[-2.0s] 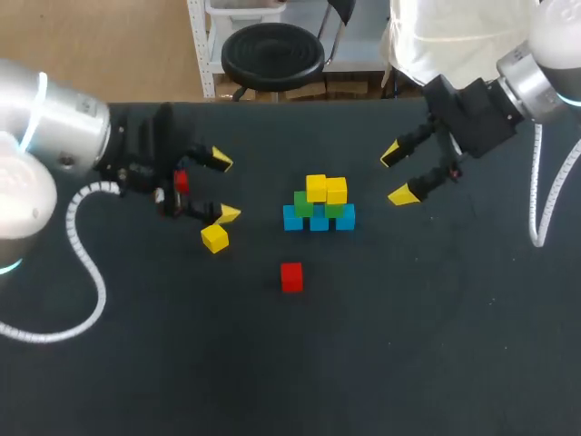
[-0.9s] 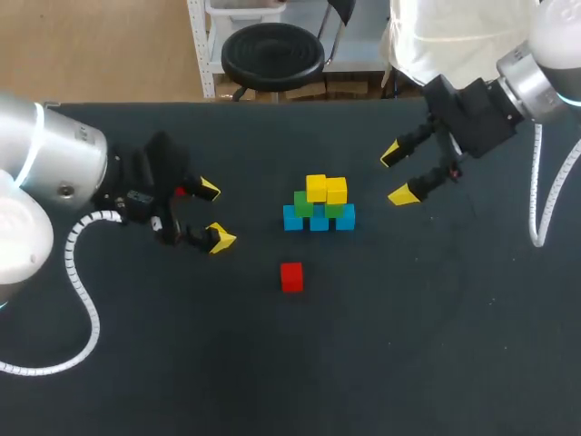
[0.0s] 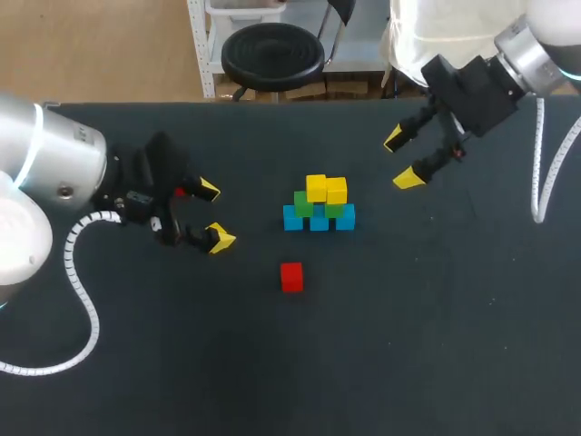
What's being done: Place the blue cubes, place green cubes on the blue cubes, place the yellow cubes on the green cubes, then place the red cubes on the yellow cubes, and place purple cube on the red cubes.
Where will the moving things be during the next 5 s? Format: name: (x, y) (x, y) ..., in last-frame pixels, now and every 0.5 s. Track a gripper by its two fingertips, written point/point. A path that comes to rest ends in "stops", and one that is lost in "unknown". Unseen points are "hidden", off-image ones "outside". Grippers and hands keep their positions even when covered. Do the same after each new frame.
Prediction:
robot's left gripper: (216, 196)/(229, 239) (189, 204)/(212, 242) (198, 221)/(220, 256) (198, 226)/(222, 256) (204, 227)/(229, 259) (202, 227)/(229, 260) (205, 234)/(225, 259) (209, 232)/(228, 256) (202, 210)/(214, 249) (214, 221)/(217, 261) (220, 220)/(221, 260)

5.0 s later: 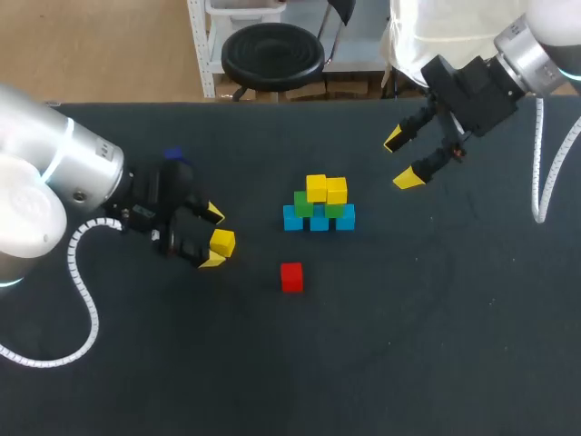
yellow cube: (222, 243) (224, 244) (224, 246) (235, 234) (254, 210) (263, 204) (273, 190) (282, 181) (291, 182) (295, 186) (296, 188)
robot's left gripper: (220, 220)/(221, 260) (222, 233)/(222, 247) (221, 233)/(221, 251) (225, 228)/(226, 242) (249, 198)/(252, 214) (261, 191)/(262, 206) (267, 181)/(268, 196) (279, 166)/(281, 181) (288, 170)/(291, 185) (292, 174)/(294, 188) (292, 177)/(294, 191)

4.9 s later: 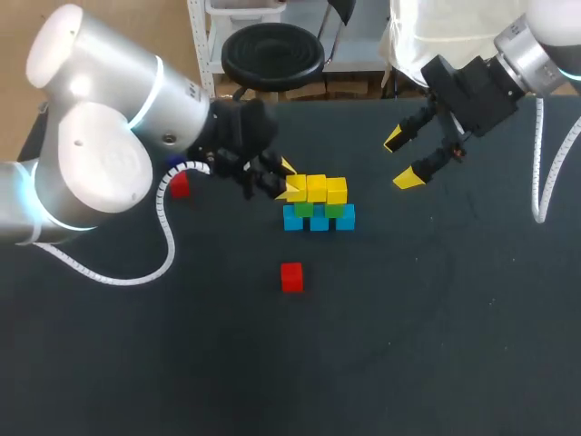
robot's left gripper: (292, 177)/(294, 191) (292, 176)/(294, 191) (294, 177)/(296, 191) (291, 178)/(294, 192) (292, 178)/(294, 192) (291, 178)/(294, 193) (292, 178)/(295, 192) (292, 179)/(295, 194) (290, 173)/(296, 198) (278, 156)/(289, 193) (272, 185)/(274, 192)

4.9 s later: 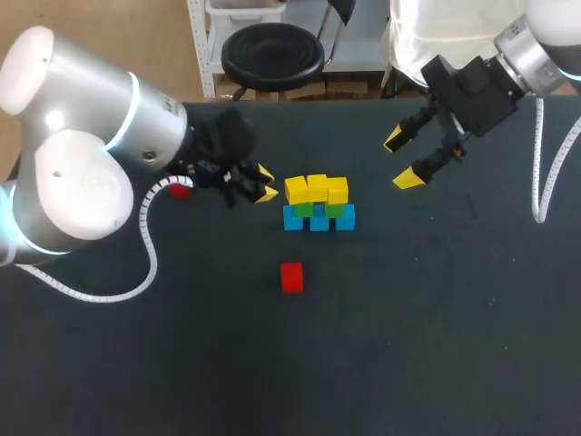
robot's left gripper: (269, 181)/(272, 194) (277, 188)/(277, 188) (279, 187)/(279, 187) (284, 185)/(284, 185) (277, 178)/(279, 186) (256, 160)/(261, 202) (226, 157)/(233, 200) (226, 157)/(233, 200) (222, 152)/(224, 196) (215, 145)/(215, 188) (215, 145)/(215, 188)

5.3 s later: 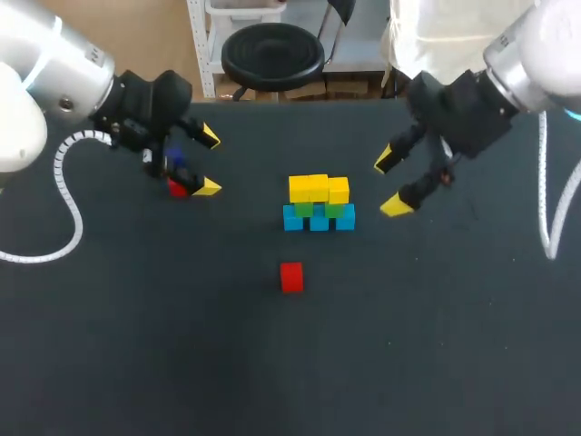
robot's right gripper: (386, 210)/(381, 171) (361, 268)/(358, 220) (358, 272)/(357, 222) (345, 310)/(338, 256) (328, 329)/(320, 274) (307, 328)/(300, 275) (305, 323)/(297, 273) (304, 321)/(297, 271) (305, 306)/(297, 257) (302, 307)/(294, 260) (300, 299)/(295, 270)

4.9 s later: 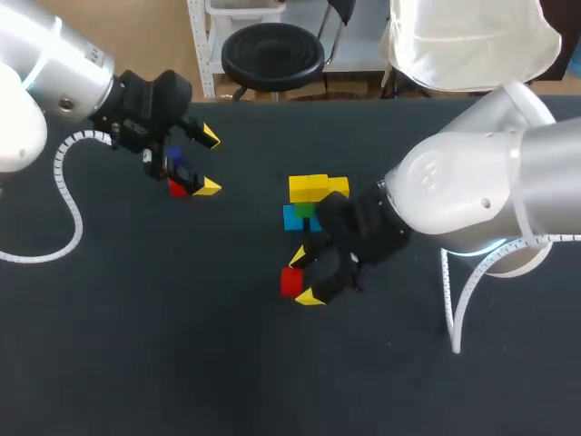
red cube: (291, 282) (291, 283) (292, 283) (296, 279) (315, 261) (325, 228) (336, 202) (344, 191) stops
robot's right gripper: (300, 302)/(294, 267) (299, 303)/(295, 258) (294, 301)/(292, 262) (297, 287)/(296, 272) (323, 268)/(323, 251) (341, 218)/(341, 200) (334, 216)/(335, 199) (352, 198)/(353, 182) (345, 196)/(345, 180) (347, 198)/(346, 181) (352, 198)/(351, 183)

